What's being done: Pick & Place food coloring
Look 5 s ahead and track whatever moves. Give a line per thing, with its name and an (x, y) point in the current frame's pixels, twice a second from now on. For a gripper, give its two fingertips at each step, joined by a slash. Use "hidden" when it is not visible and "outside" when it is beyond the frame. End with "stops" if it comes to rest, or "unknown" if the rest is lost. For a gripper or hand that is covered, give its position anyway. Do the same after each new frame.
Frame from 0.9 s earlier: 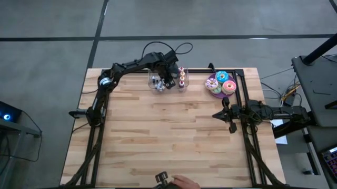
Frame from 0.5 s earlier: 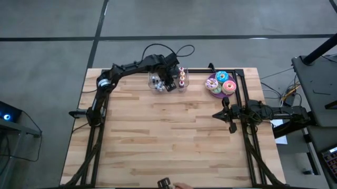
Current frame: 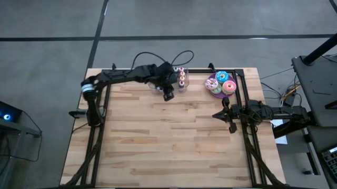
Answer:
robot's left gripper: (174, 88)/(174, 88) (172, 92)/(172, 92) (163, 96)/(163, 96) (163, 101)/(163, 101) (159, 103)/(159, 103) (146, 106)/(146, 106) (137, 108)/(137, 108) (133, 110)/(133, 110) stops

